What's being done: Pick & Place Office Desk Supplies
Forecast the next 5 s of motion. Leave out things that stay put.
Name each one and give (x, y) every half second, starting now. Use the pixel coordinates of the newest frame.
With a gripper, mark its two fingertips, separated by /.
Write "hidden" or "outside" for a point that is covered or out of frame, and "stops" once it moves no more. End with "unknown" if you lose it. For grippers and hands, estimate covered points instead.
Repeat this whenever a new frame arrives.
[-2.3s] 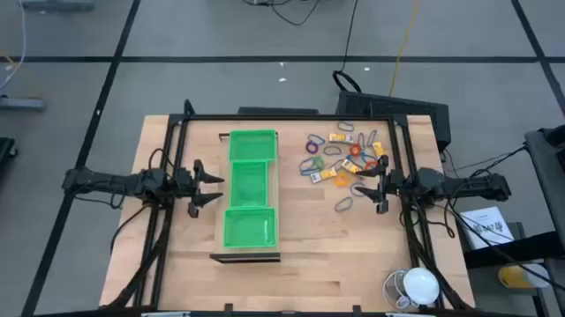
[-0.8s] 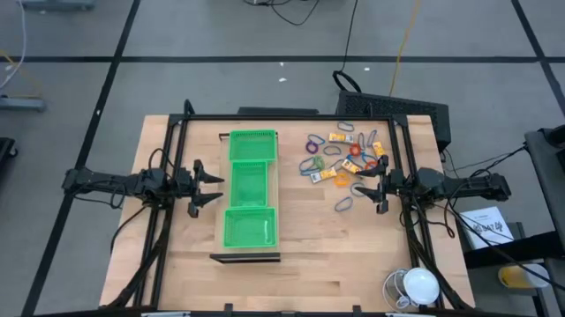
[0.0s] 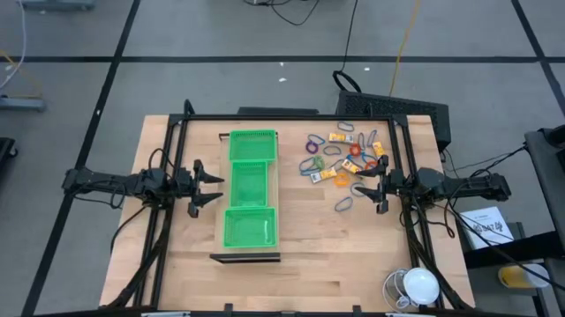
robot's right gripper: (353, 191)/(353, 178) (353, 191)/(353, 178) (356, 182)/(356, 172) (357, 169)/(360, 162) (366, 150)/(375, 144) (378, 153)/(390, 149) (376, 153)/(391, 149) (378, 163)/(392, 160) (380, 158)/(390, 157) stops

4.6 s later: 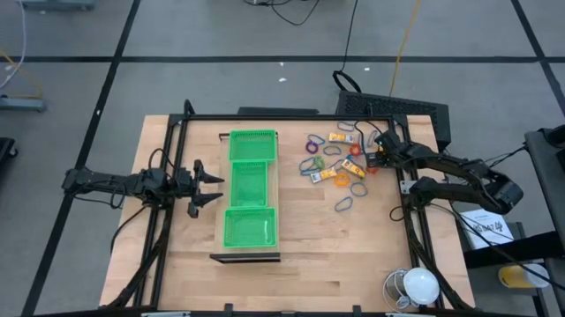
yellow glue tube: (380, 151) (376, 149) (373, 147) (361, 146) (363, 151) (367, 153) (370, 147) (356, 142) (349, 157) (346, 163) (340, 165)
red spiral hair tie: (372, 166) (370, 164) (368, 162) hidden (360, 163) stops
robot's left gripper: (225, 182)/(223, 195) (225, 182)/(224, 195) (225, 182)/(223, 195) (225, 182)/(224, 195) (225, 182)/(223, 195) (225, 182)/(223, 195) (225, 182)/(224, 195) (225, 182)/(224, 195) (225, 182)/(224, 195) (215, 169)/(212, 182) (229, 152)/(231, 166)
robot's right gripper: (385, 158)/(393, 158) (383, 157)/(390, 156) (371, 151)/(376, 150) (357, 152)/(360, 151) (363, 157)/(369, 155) (369, 161)/(379, 159) (370, 156)/(375, 155) (352, 144)/(355, 142) (347, 159)/(346, 154) (343, 170)/(342, 165) (339, 168)/(339, 161)

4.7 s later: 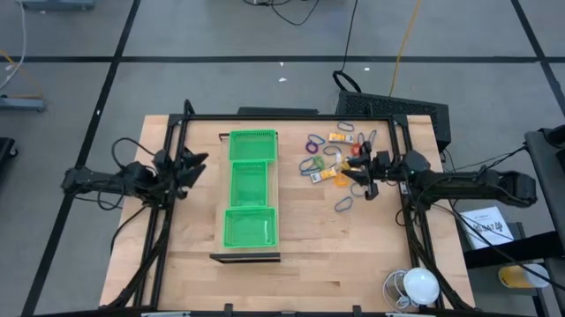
yellow glue tube: (345, 165) (337, 165) (328, 165) (320, 165) (319, 160) (318, 155) (313, 148) (290, 134) (263, 136) (258, 143) (253, 151)
robot's left gripper: (210, 155)/(208, 166) (254, 151)/(258, 165) (300, 150)/(307, 169) (313, 151)/(321, 169) (312, 152)/(319, 164) (316, 159)/(319, 164) (311, 145)/(314, 149) (279, 127)/(281, 130) (256, 135)/(258, 137) (254, 138)/(256, 139) (249, 136)/(254, 138)
robot's right gripper: (341, 169)/(341, 163) (331, 167)/(331, 160) (320, 157)/(323, 151) (319, 166)/(322, 160) (320, 165)/(323, 160) (320, 165)/(323, 159) (324, 159)/(331, 149) (329, 153)/(338, 143) stops

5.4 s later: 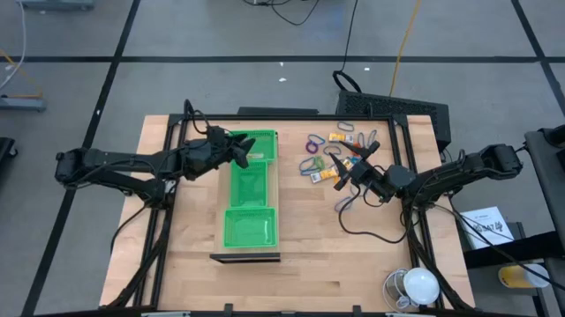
yellow glue tube: (353, 168) (353, 168) (353, 168) (353, 168) (353, 168) (353, 168) (352, 169) (344, 161) (336, 151) (337, 147) (345, 165)
robot's left gripper: (246, 133)/(255, 138) (234, 123)/(241, 128) (240, 127)/(248, 134) (243, 129)/(252, 136) stops
robot's right gripper: (330, 153)/(338, 143) (323, 155)/(329, 145) (345, 157)/(351, 150) (347, 173)/(354, 164) (353, 177)/(361, 167) (355, 177)/(362, 169) (352, 175)/(356, 170) (340, 167)/(344, 161) (332, 155)/(336, 150) (330, 148)/(334, 142) (343, 169)/(347, 165)

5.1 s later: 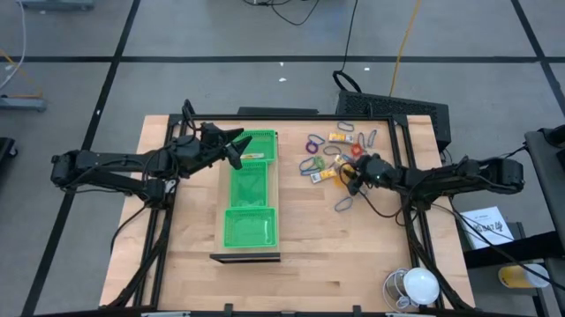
yellow glue tube: (346, 167) (344, 169) (334, 180) (336, 181) (334, 180) (332, 183) (331, 186) (330, 187) (330, 187) (330, 186) (327, 181)
robot's right gripper: (345, 171)/(349, 167) (343, 176)/(348, 170) (343, 190)/(346, 179) (343, 184)/(347, 173) (341, 193)/(343, 182) (339, 191)/(341, 180) (338, 192)/(341, 179) (339, 192)/(342, 181) (339, 193)/(342, 182) (339, 191)/(341, 184) (334, 184)/(335, 178)

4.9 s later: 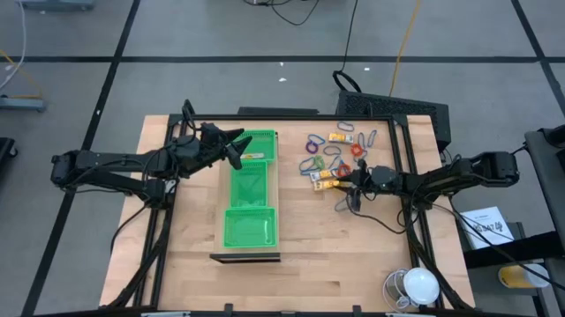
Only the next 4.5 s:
yellow glue tube: (328, 184) (326, 170) (317, 169) (314, 163) (313, 161) (313, 160) (312, 156) (300, 147) (271, 144) (252, 141)
robot's left gripper: (244, 130)/(252, 137) (254, 133)/(260, 139) (289, 154)/(292, 161) (298, 155)/(303, 162) (304, 157)/(309, 165) (306, 158)/(308, 163) (305, 153)/(306, 156) (292, 144)/(293, 147) (262, 143)/(263, 144) (244, 140)/(246, 141)
robot's right gripper: (336, 187)/(337, 181) (332, 172)/(333, 165) (324, 169)/(326, 162) (322, 162)/(325, 155) (322, 162)/(325, 155) (322, 162)/(325, 155) (322, 161)/(325, 154) (325, 166)/(327, 156) (330, 162)/(333, 153) (331, 159)/(333, 150)

